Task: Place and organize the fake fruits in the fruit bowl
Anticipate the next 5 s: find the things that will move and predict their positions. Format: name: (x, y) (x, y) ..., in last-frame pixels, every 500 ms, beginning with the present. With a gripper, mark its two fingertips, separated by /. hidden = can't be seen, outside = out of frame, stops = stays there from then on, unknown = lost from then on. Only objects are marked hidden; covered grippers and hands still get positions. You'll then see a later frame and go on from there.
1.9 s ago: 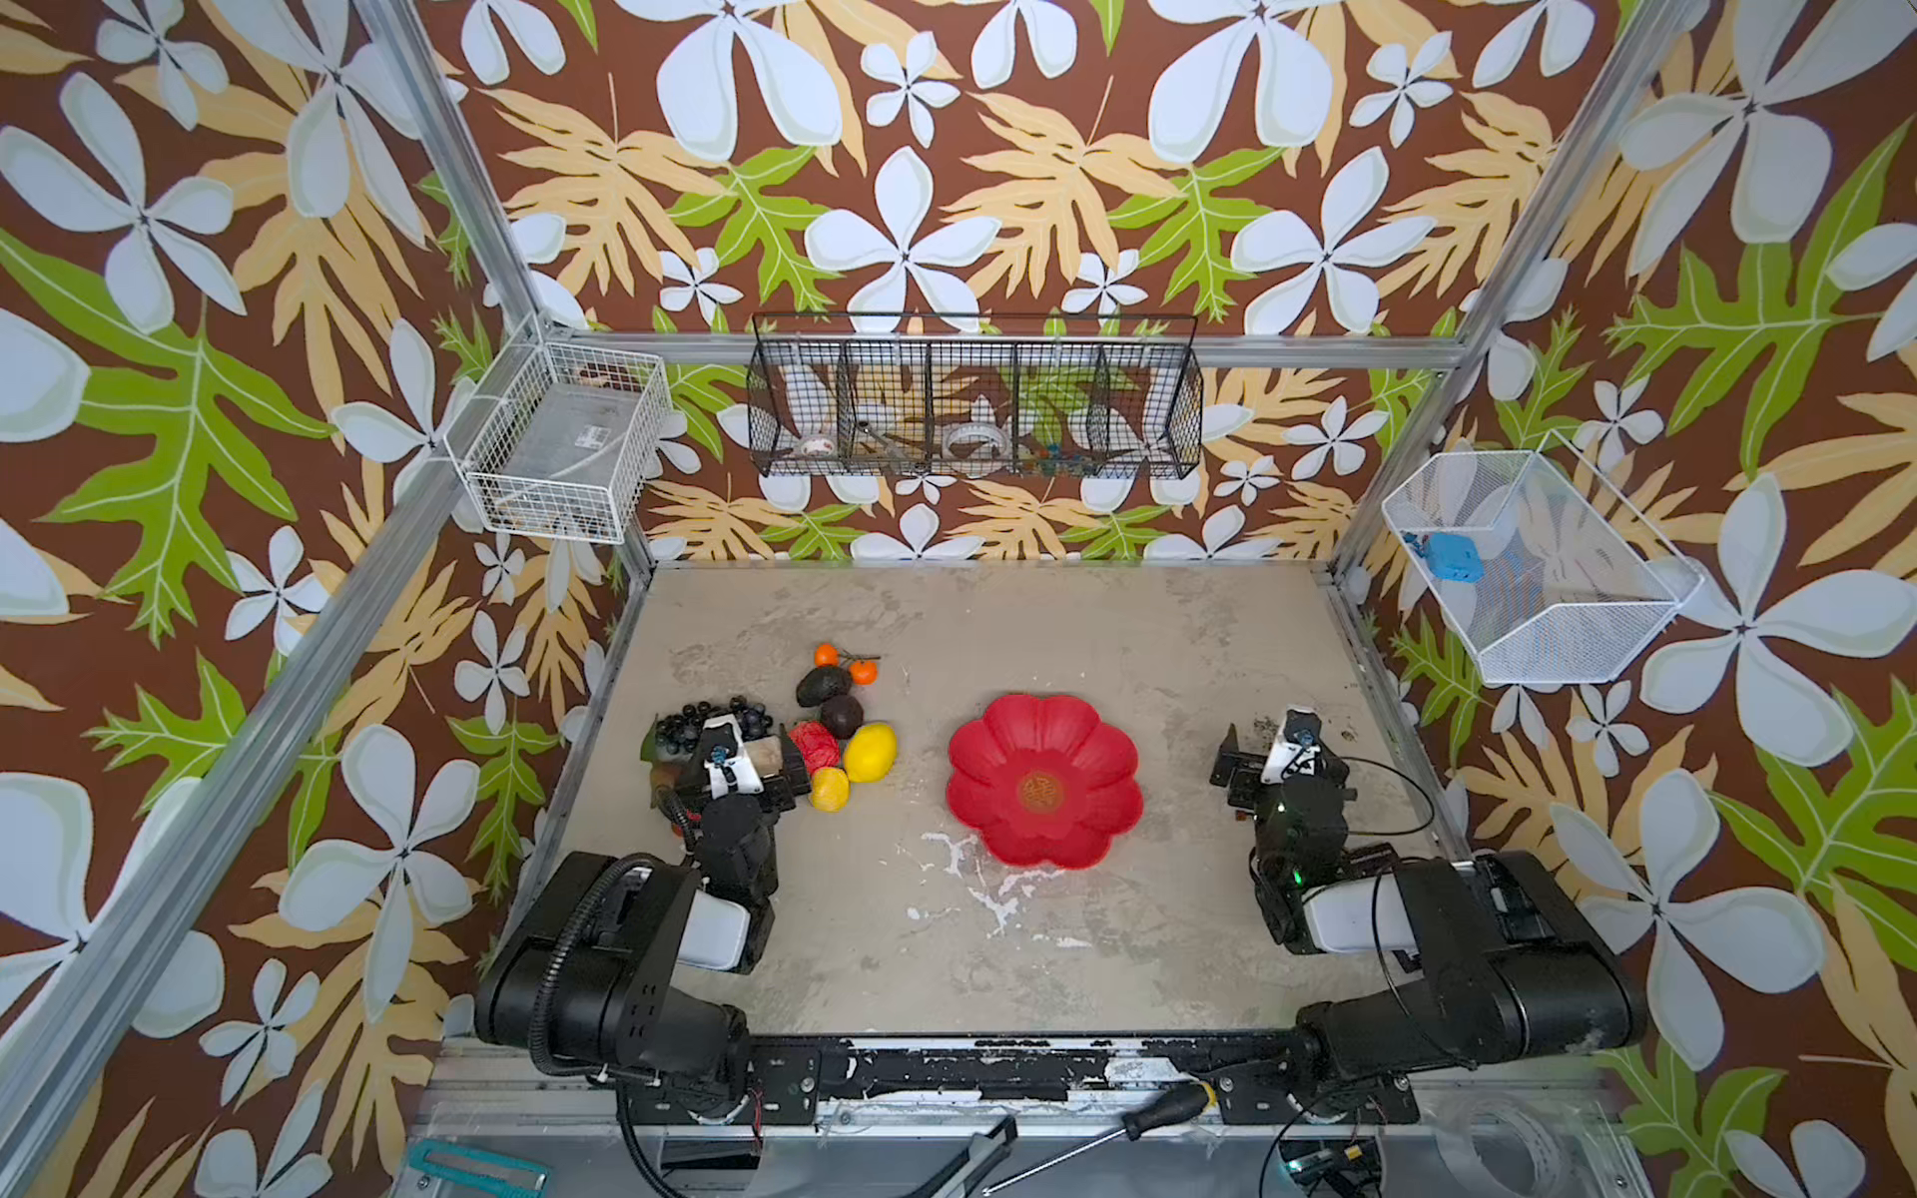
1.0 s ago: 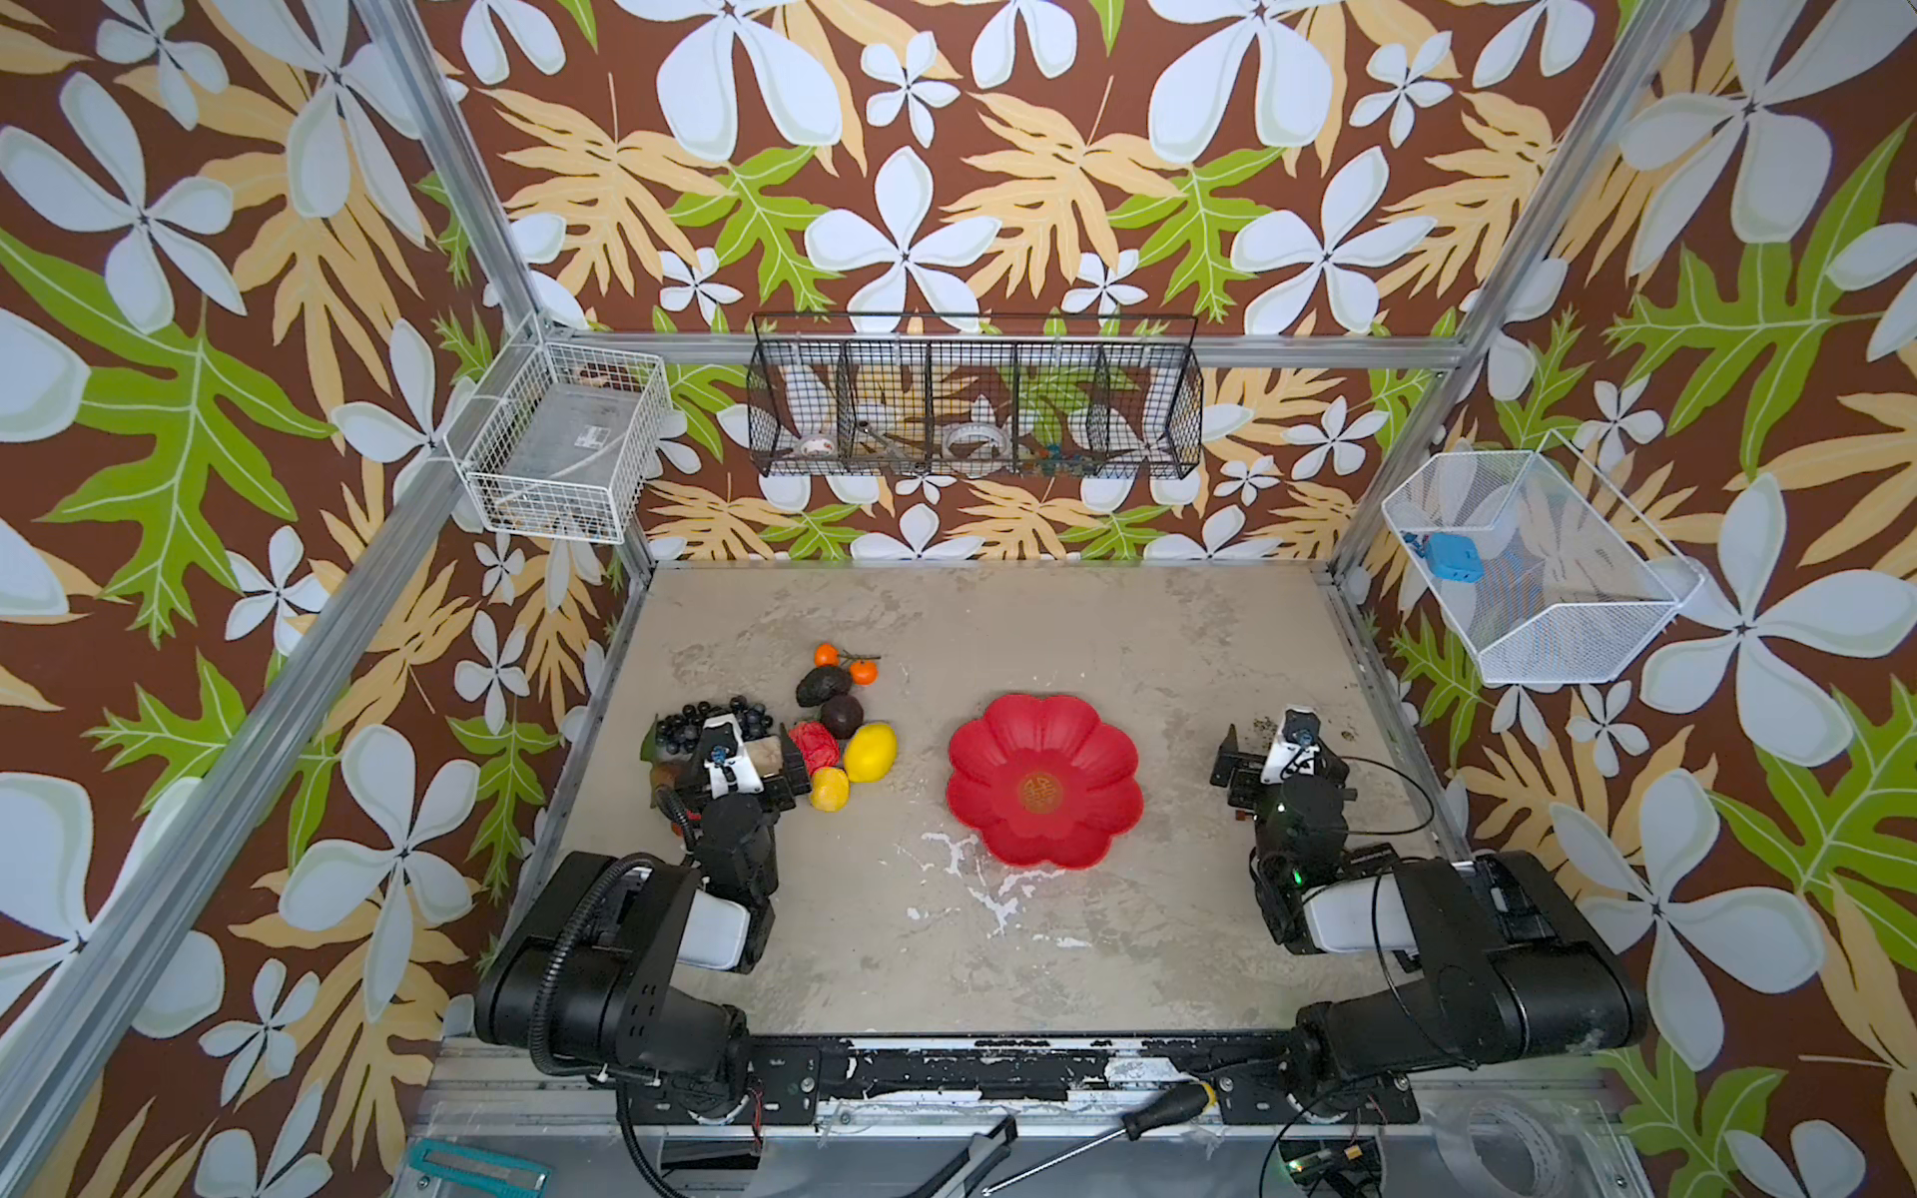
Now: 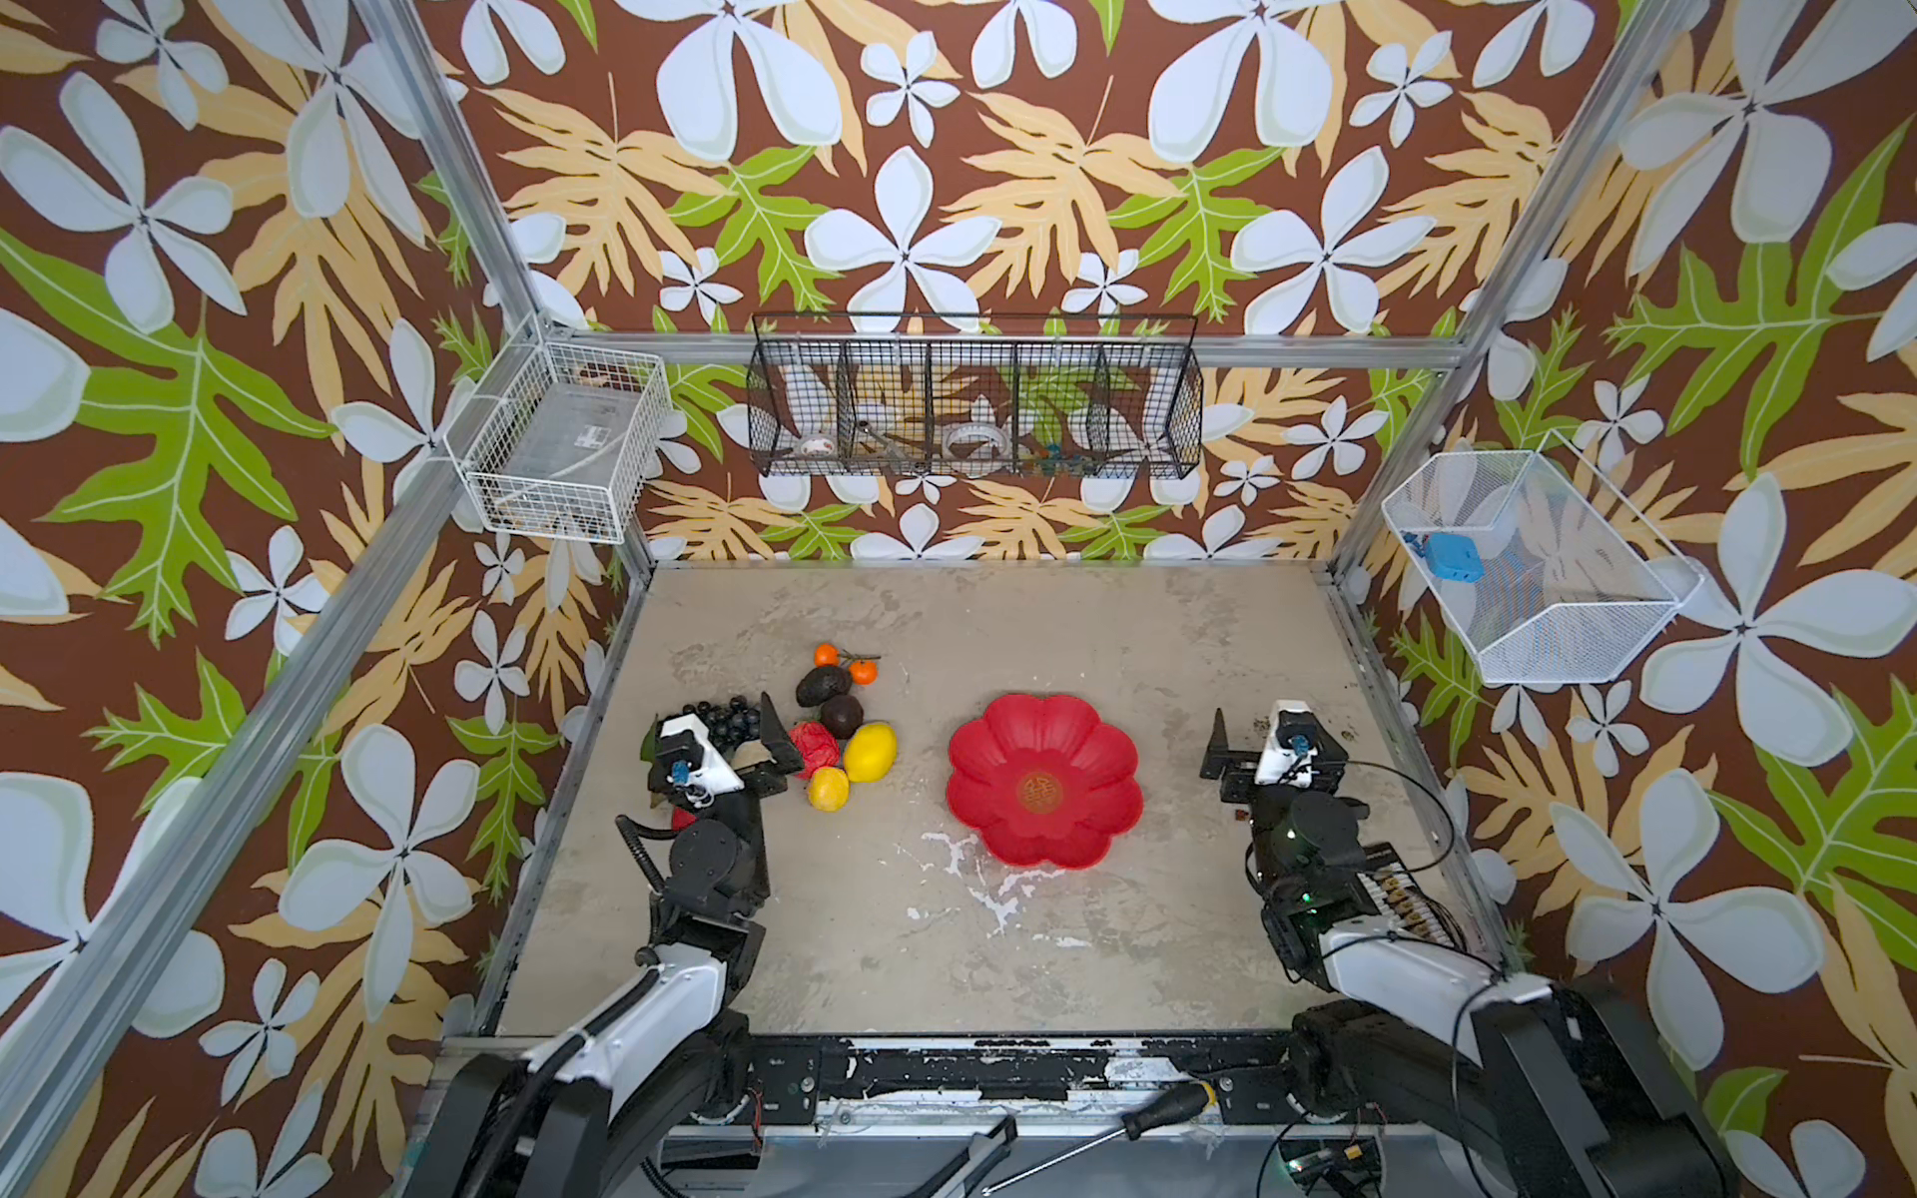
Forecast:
small yellow pear: (830, 788) (830, 788) (830, 788) hidden hidden hidden hidden hidden hidden (1006, 770) (1075, 803)
robot's left gripper: (682, 721)/(765, 697) (723, 705)/(781, 662) (757, 782)/(818, 739) (750, 800)/(818, 759) (795, 811)/(850, 782) (803, 811)/(850, 788) (809, 803)/(848, 784) (816, 799)/(849, 785) (828, 803)/(859, 792) (957, 771)/(991, 783) (1054, 797)/(1079, 829)
robot's right gripper: (1220, 713)/(1306, 717) (1244, 651)/(1330, 654) (1207, 719)/(1278, 732) (1195, 741)/(1263, 753) (1197, 744)/(1266, 757) (1195, 747)/(1264, 760) (1194, 751)/(1263, 763) (1192, 753)/(1261, 766) (1188, 754)/(1256, 767) (1157, 749)/(1217, 757) (1127, 768)/(1169, 770)

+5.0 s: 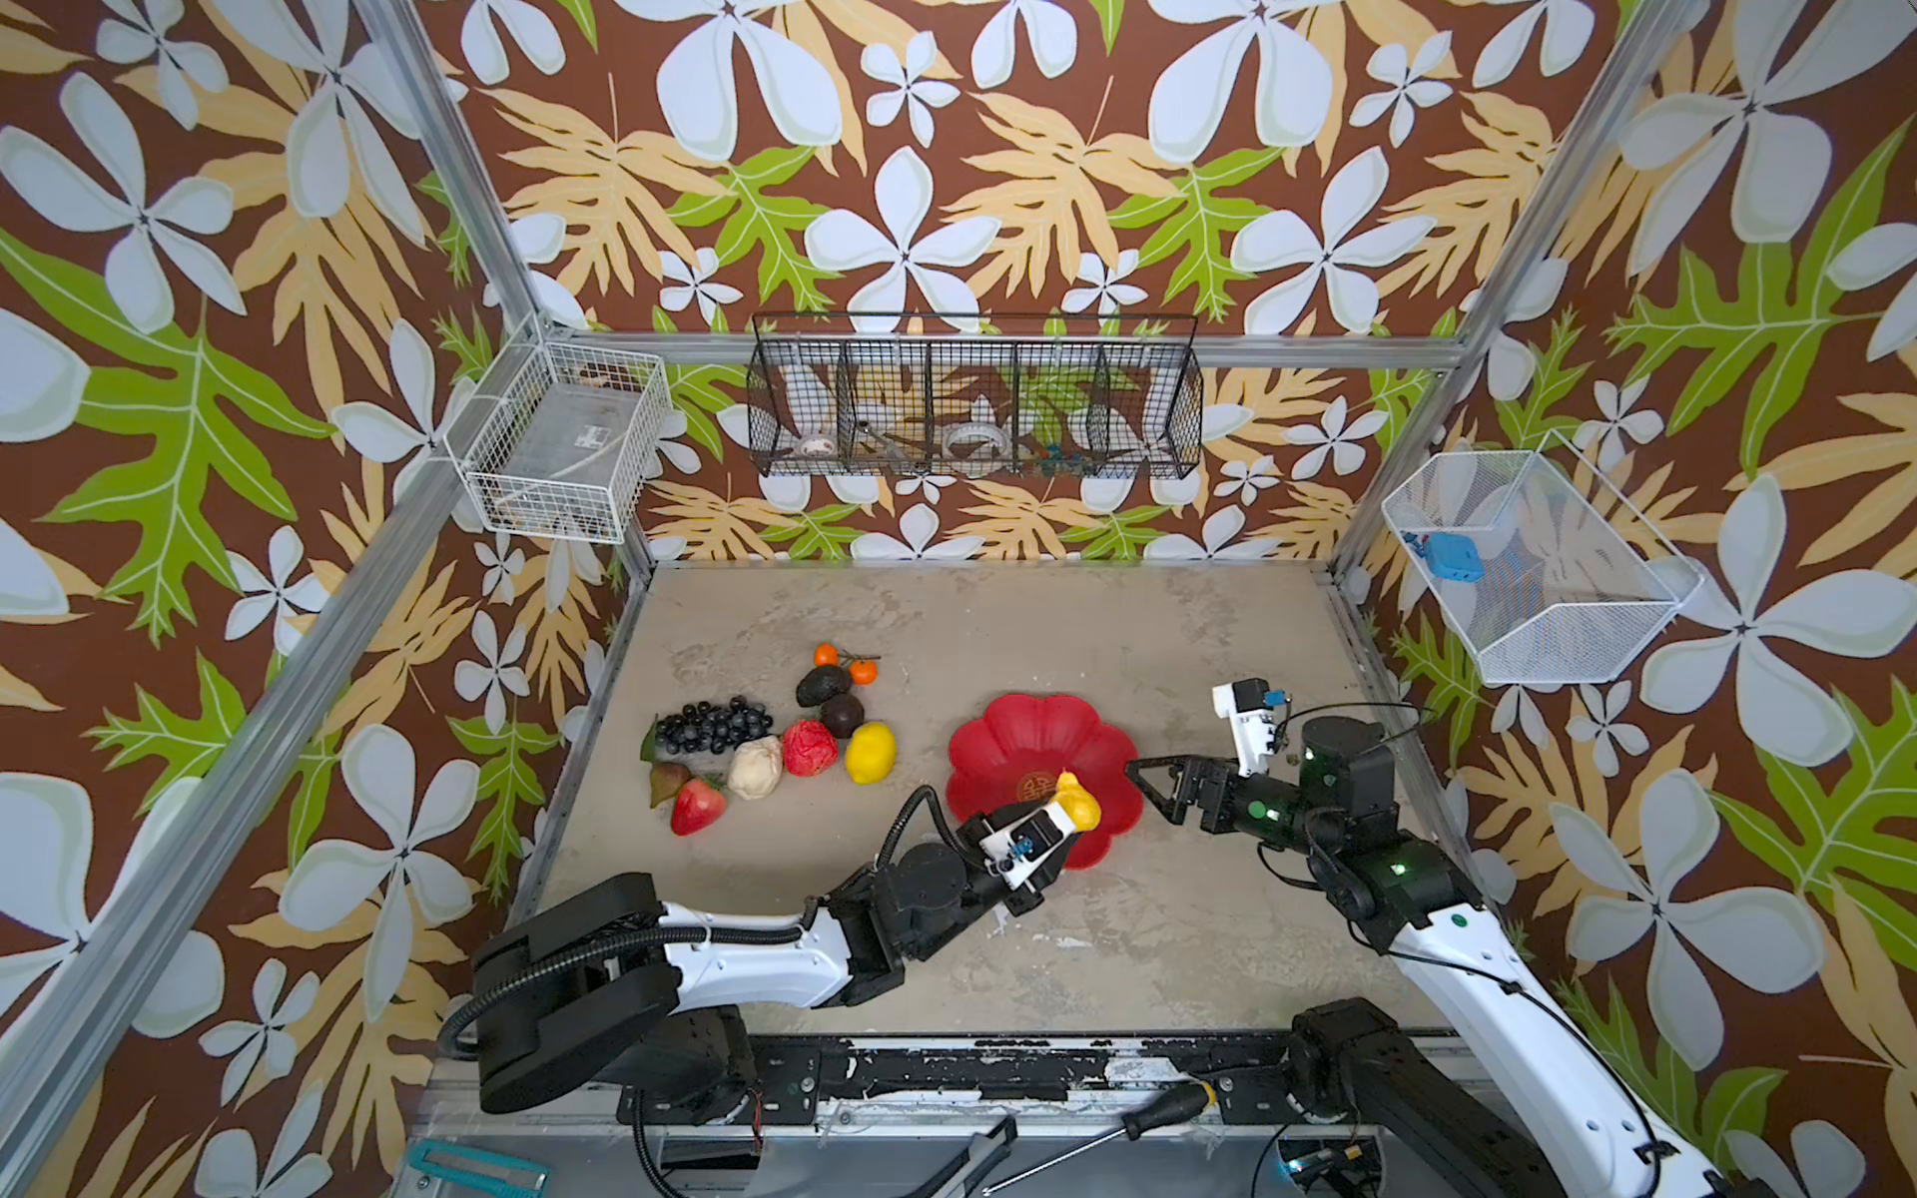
small yellow pear: (1075, 803) (1099, 824) (1102, 833) (1104, 827) (1097, 806) (1075, 772) (1057, 760) (1057, 767) hidden hidden hidden
robot's left gripper: (1054, 797)/(1079, 829) (1083, 812)/(1102, 846) (1090, 819)/(1108, 853) (1090, 821)/(1108, 854) (1036, 798)/(1086, 866) (877, 782)/(956, 816) (848, 795)/(927, 822) stops
robot's right gripper: (1127, 768)/(1169, 770) (1104, 787)/(1130, 787) (1097, 800)/(1111, 799) (1094, 801)/(1098, 801) (1111, 764)/(1113, 764) (1077, 734)/(1081, 734) (1057, 724)/(1060, 724) (1053, 729)/(1059, 728) (1046, 732)/(1072, 729) stops

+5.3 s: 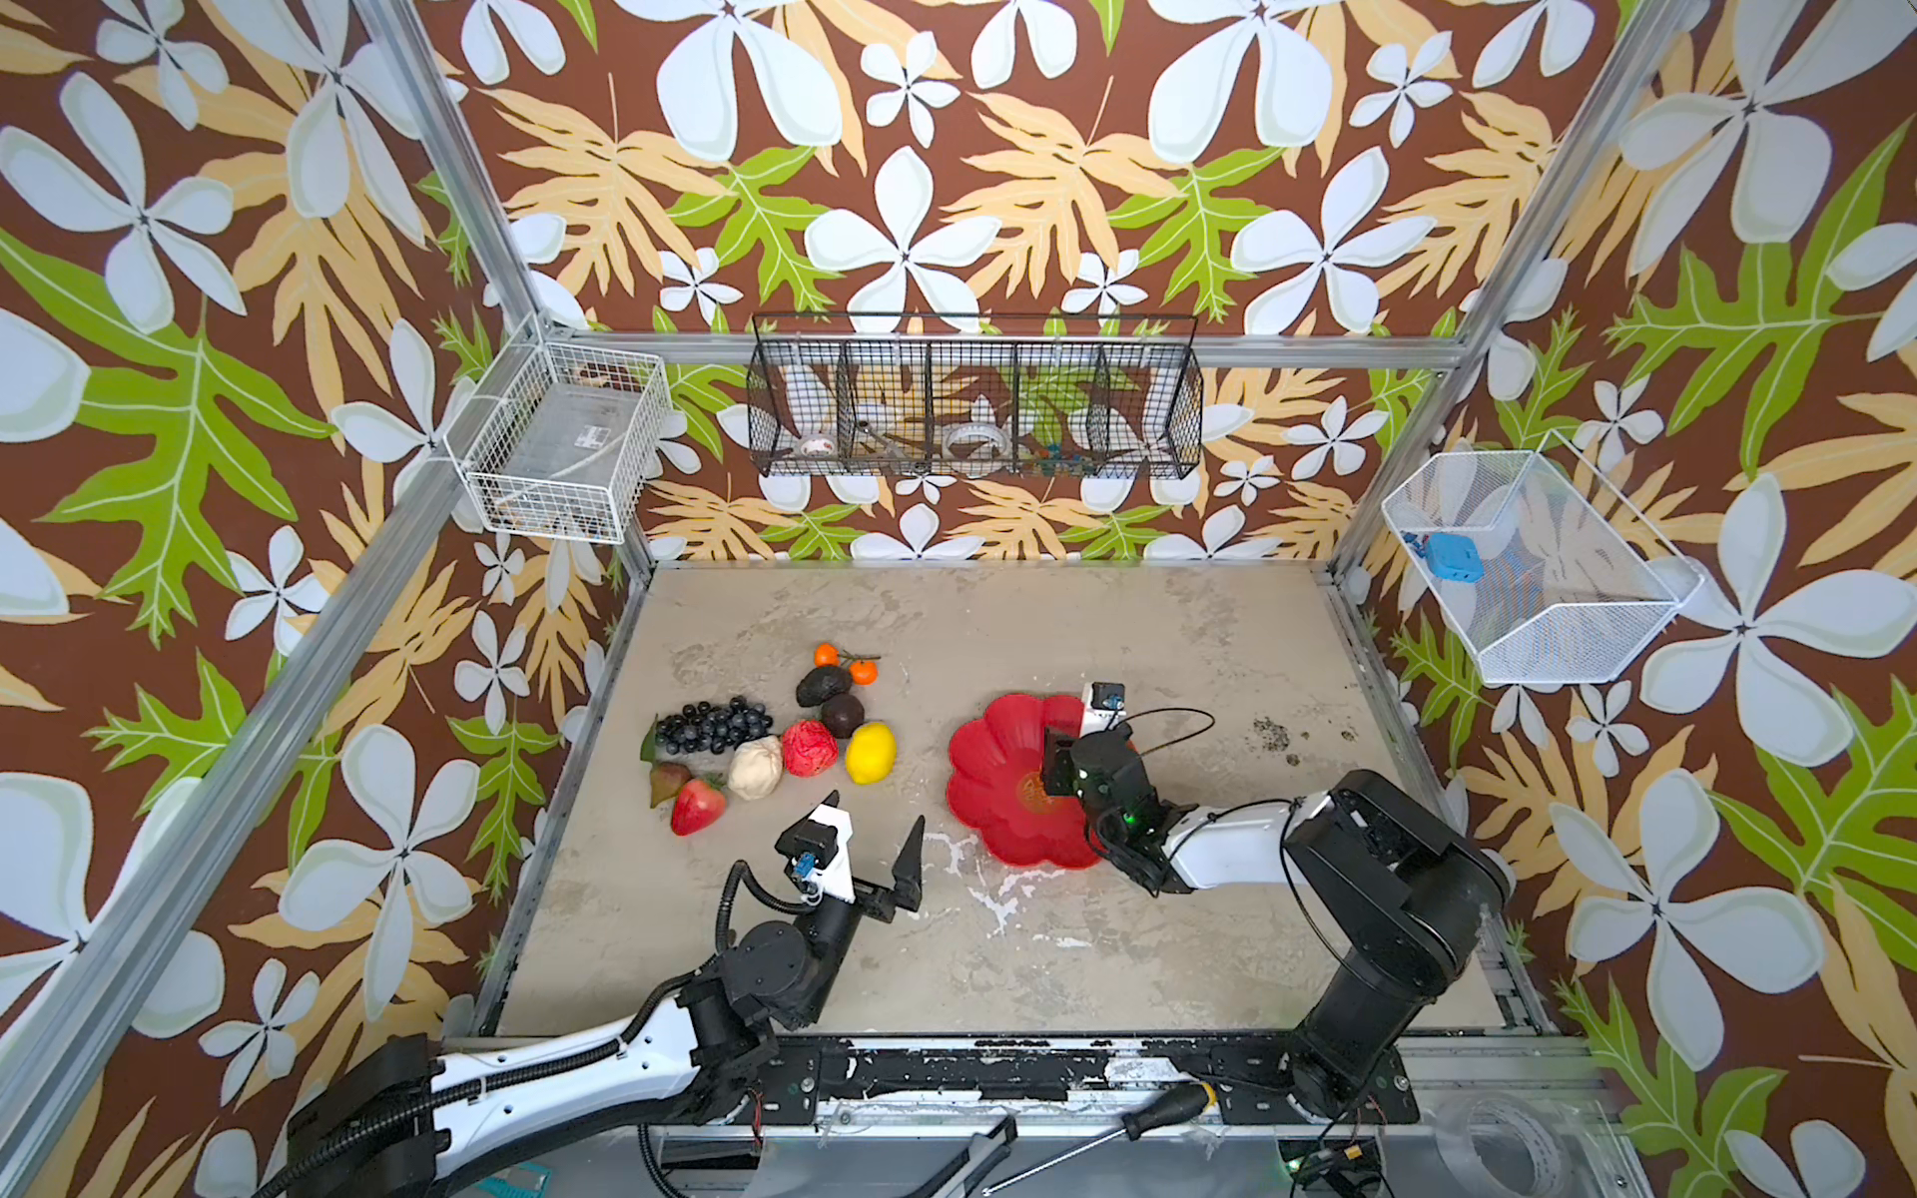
yellow lemon: (869, 752) (869, 752) hidden hidden hidden hidden hidden hidden (890, 731) (961, 769) (1002, 794)
robot's left gripper: (840, 795)/(922, 819) (850, 781)/(931, 799) (839, 769)/(917, 764) (816, 759)/(887, 738) (845, 757)/(914, 745) (846, 761)/(912, 752) (853, 759)/(914, 754) (861, 754)/(908, 750) (861, 747)/(908, 740) (955, 772)/(995, 793) (988, 784)/(1024, 817)
robot's right gripper: (1047, 728)/(1084, 730) (1050, 694)/(1107, 693) (1112, 752)/(1174, 744) (1134, 780)/(1196, 775) (1136, 780)/(1198, 775) (1136, 781)/(1198, 776) (1136, 781)/(1198, 776) (1137, 782)/(1198, 777) (1128, 771)/(1189, 767) (1067, 753)/(1116, 743) (1017, 798)/(1053, 788)

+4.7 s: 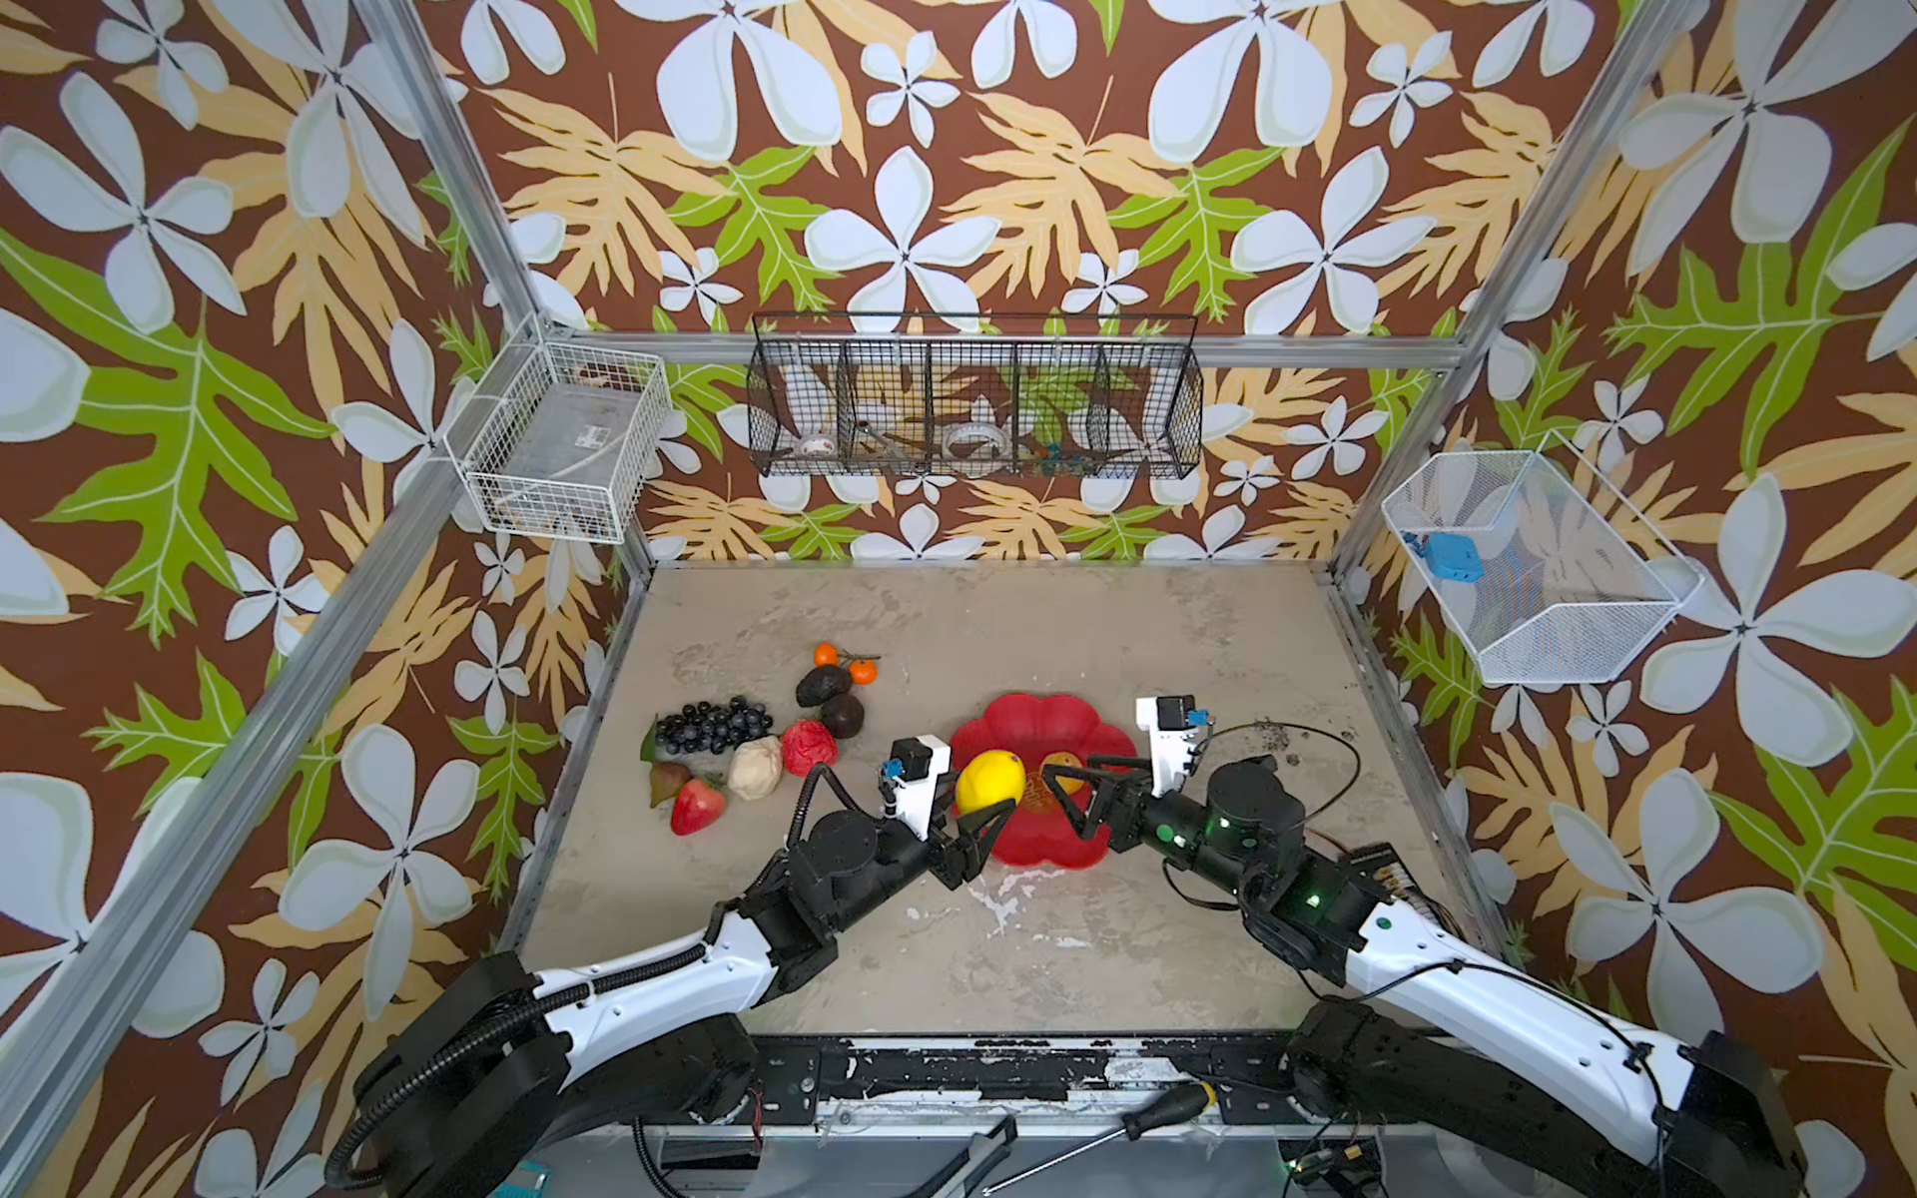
yellow lemon: (988, 785) (1011, 800) (1020, 800) (1074, 771) (1087, 797) (1089, 806) (1090, 801) (1090, 788) (1088, 778) stops
robot's left gripper: (974, 775)/(1012, 803) (998, 788)/(1033, 823) (1009, 791)/(1043, 827) (956, 782)/(1015, 836) (886, 774)/(958, 807) stops
robot's right gripper: (1045, 770)/(1088, 761) (1008, 803)/(1044, 796) (1009, 801)/(1033, 799) (1058, 751)/(1089, 753) (1073, 791)/(1106, 793) (1071, 797)/(1103, 802) (1072, 786)/(1107, 794) (1071, 774)/(1107, 782) (1071, 762)/(1113, 774) stops

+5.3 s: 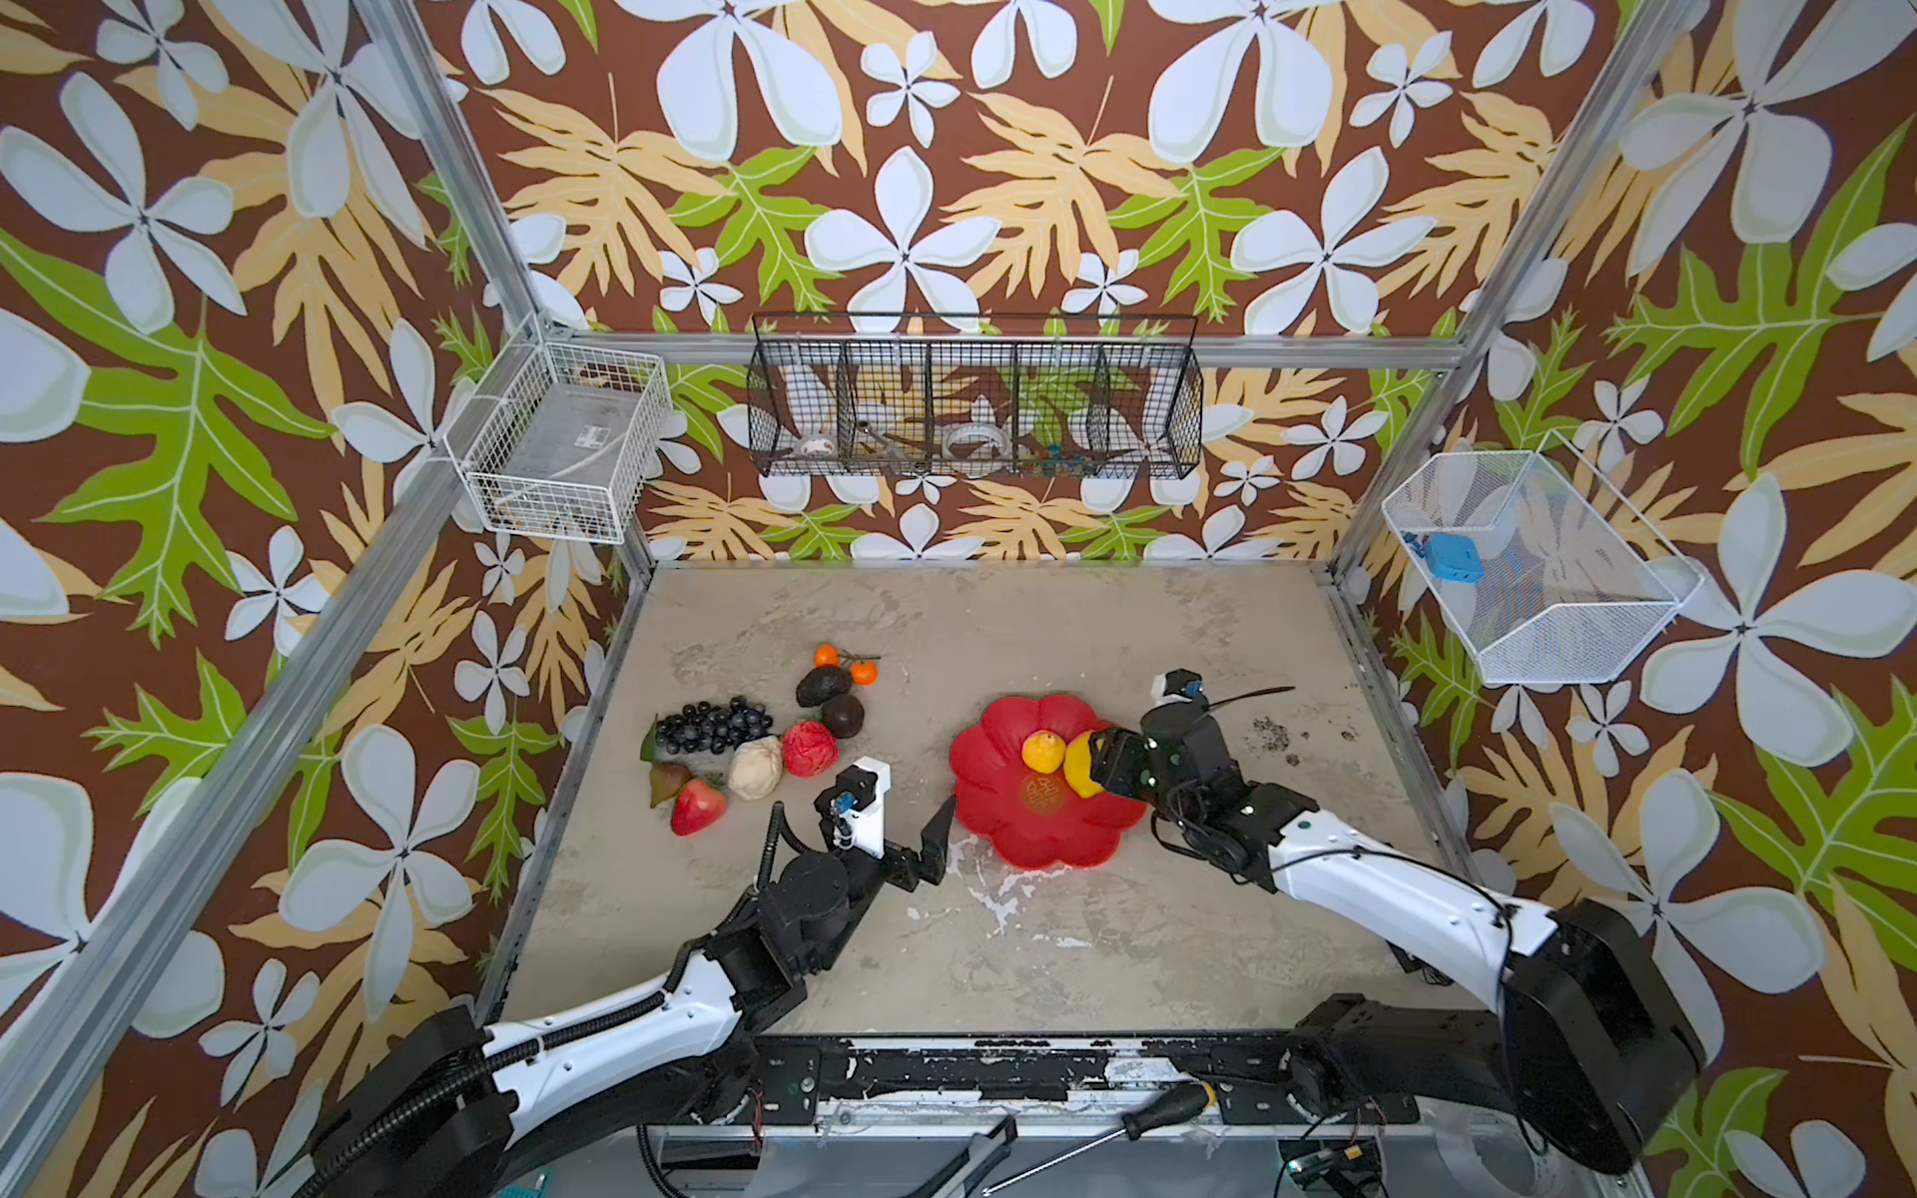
red apple: (809, 746) (809, 746) hidden hidden hidden hidden hidden (929, 781) (984, 816) (999, 833) (1000, 833)
robot's left gripper: (879, 769)/(952, 797) (812, 749)/(887, 730) (778, 746)/(839, 719) (779, 747)/(838, 722) (780, 755)/(836, 733) (784, 759)/(837, 738) (790, 768)/(838, 748) (928, 775)/(975, 792) (977, 810)/(1012, 854) stops
robot's right gripper: (1092, 738)/(1136, 751) (1124, 765)/(1180, 766) (1129, 778)/(1185, 778) (1133, 778)/(1189, 779) (1134, 777)/(1190, 780) (1135, 778)/(1191, 780) (1132, 775)/(1188, 778) (1091, 766)/(1141, 762) (1040, 796)/(1079, 784) (1017, 802)/(1035, 794) (1016, 807)/(1027, 801)

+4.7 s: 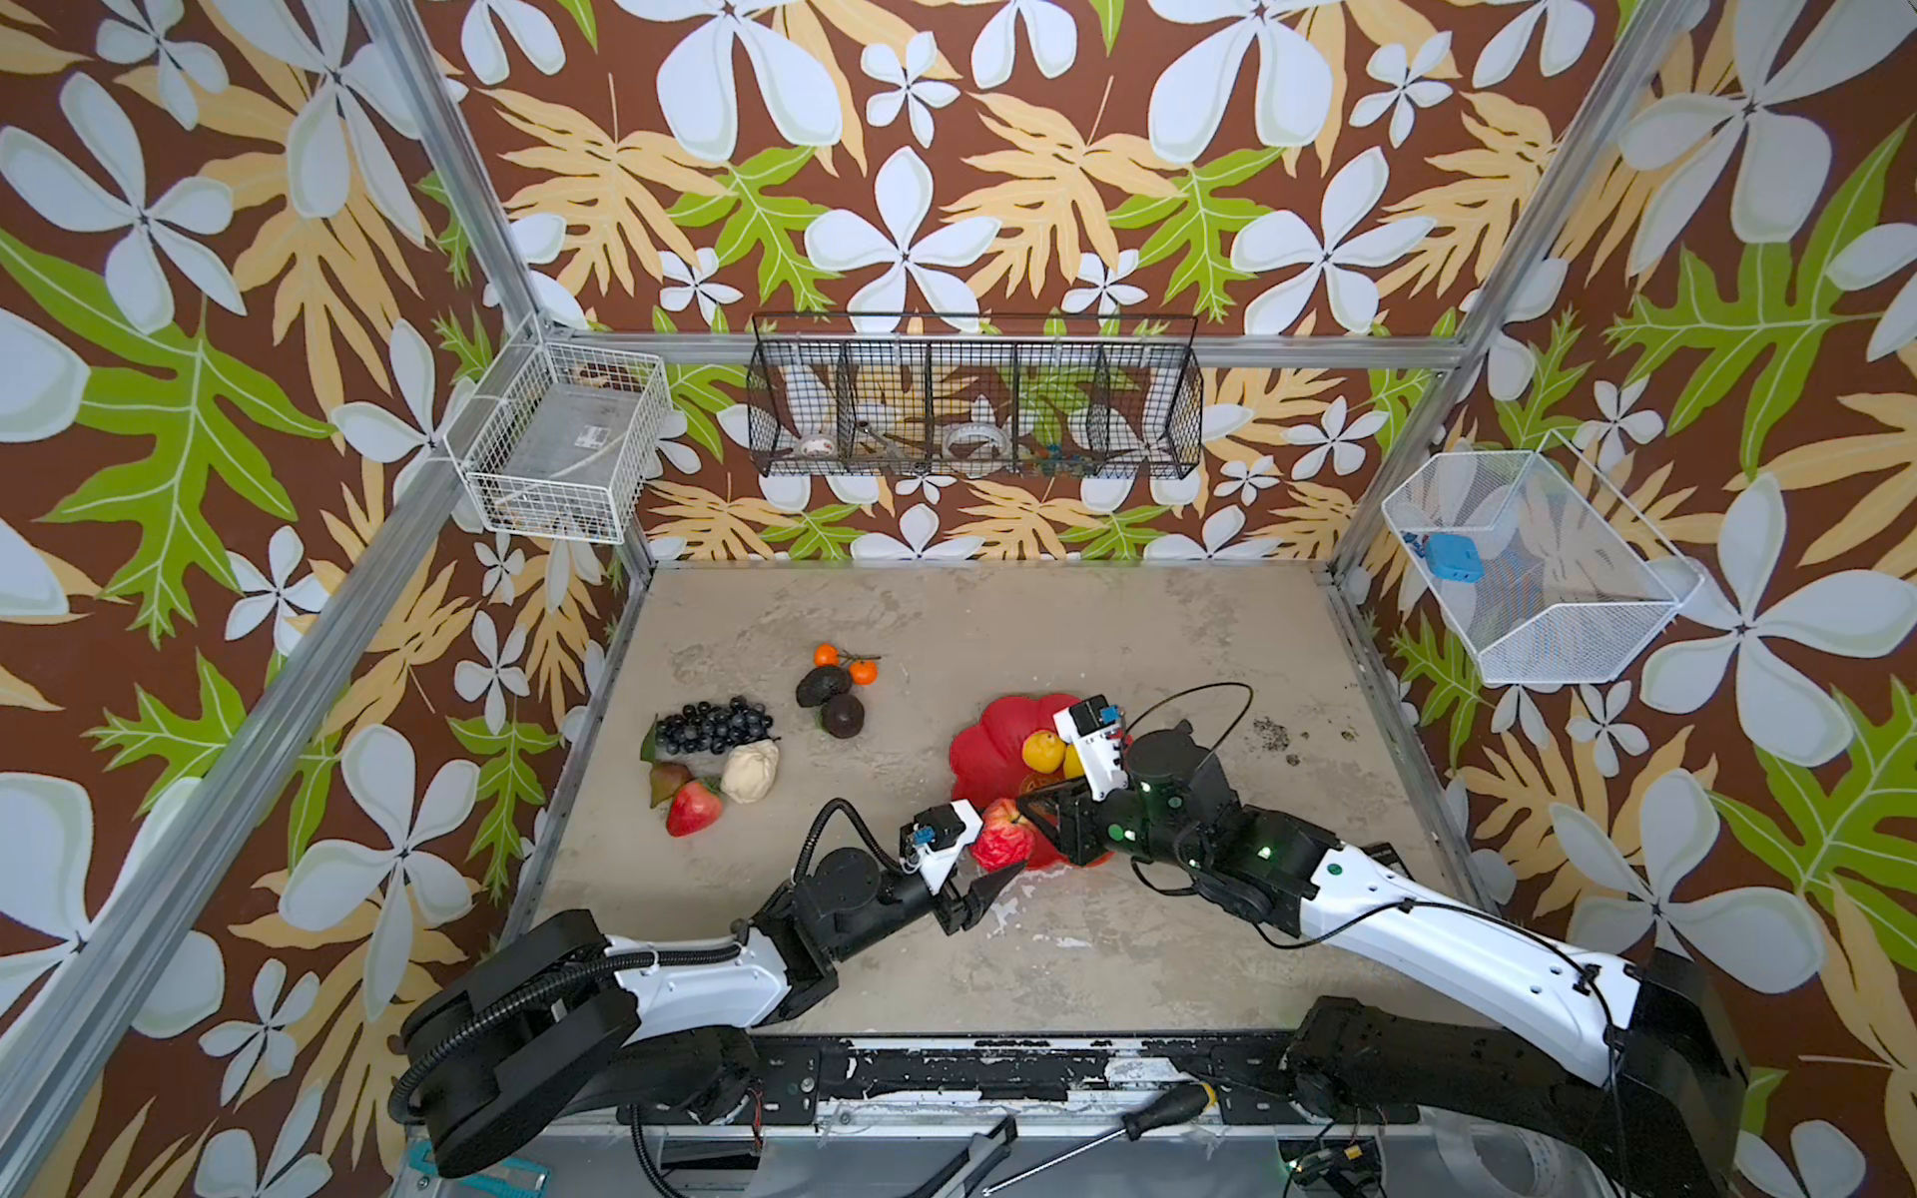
red apple: (1000, 833) (1000, 833) (1000, 830) (1005, 808) (1009, 776) hidden hidden hidden (1003, 761) stops
robot's left gripper: (990, 814)/(1023, 862) (988, 812)/(1023, 858) (988, 811)/(1023, 858) (965, 786)/(1024, 848) (884, 764)/(960, 804) (858, 764)/(939, 792) (860, 767)/(940, 794) (860, 765)/(940, 790) (865, 747)/(945, 763) (849, 727)/(926, 714) (833, 724)/(902, 702)
robot's right gripper: (1016, 803)/(1032, 797) (1014, 809)/(1025, 804) (1014, 810)/(1017, 808) (1018, 794)/(1020, 793) (1009, 762)/(1011, 761) (993, 749)/(995, 748) (992, 750)/(1002, 746) (991, 749)/(1010, 742) (992, 727)/(1031, 710) (1089, 773)/(1143, 756) (1112, 791)/(1166, 778)

